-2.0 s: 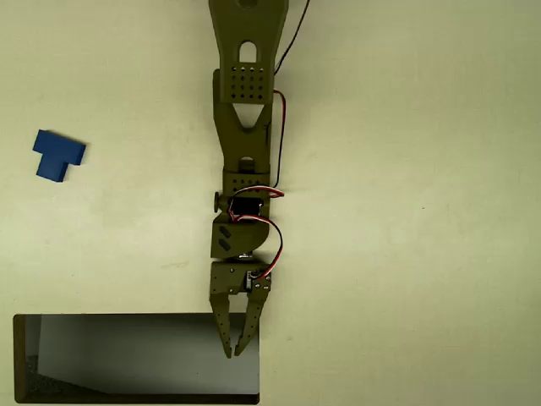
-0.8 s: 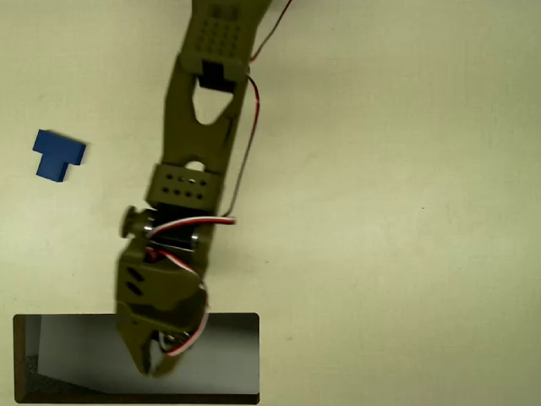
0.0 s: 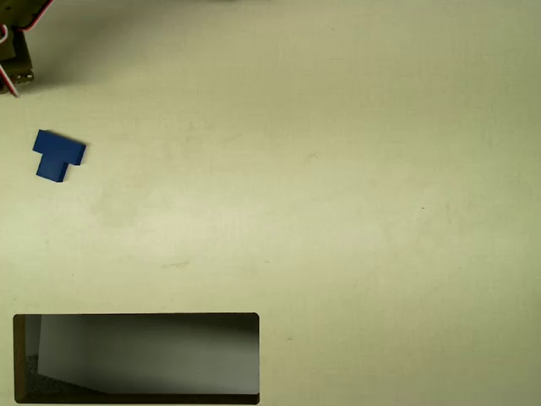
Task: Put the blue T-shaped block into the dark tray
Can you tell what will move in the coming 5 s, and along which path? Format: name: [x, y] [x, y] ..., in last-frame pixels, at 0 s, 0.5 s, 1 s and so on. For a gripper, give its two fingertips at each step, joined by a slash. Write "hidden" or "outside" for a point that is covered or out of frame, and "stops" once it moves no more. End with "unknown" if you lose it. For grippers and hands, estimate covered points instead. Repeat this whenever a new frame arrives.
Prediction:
blue T-shaped block: [58, 155] [68, 162] [103, 193] [153, 224] [184, 242] [195, 246] [197, 251] [199, 258] [201, 272] [206, 300] [211, 320]
olive green gripper: [8, 74]/[15, 79] [35, 138]/[43, 142] [64, 191]/[71, 191] [116, 227]/[124, 225] [147, 248]/[155, 246] [150, 269]/[159, 268] [160, 262]/[169, 262] [174, 249]/[182, 250] [185, 250]/[193, 252] [194, 275]/[202, 277] [204, 324]/[212, 324]

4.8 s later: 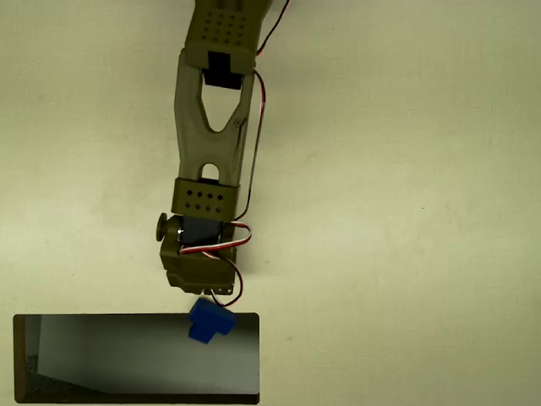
olive green gripper: [199, 293]/[207, 293] [211, 372]/[220, 370] [220, 364]/[228, 362] [227, 357]/[235, 355] stops

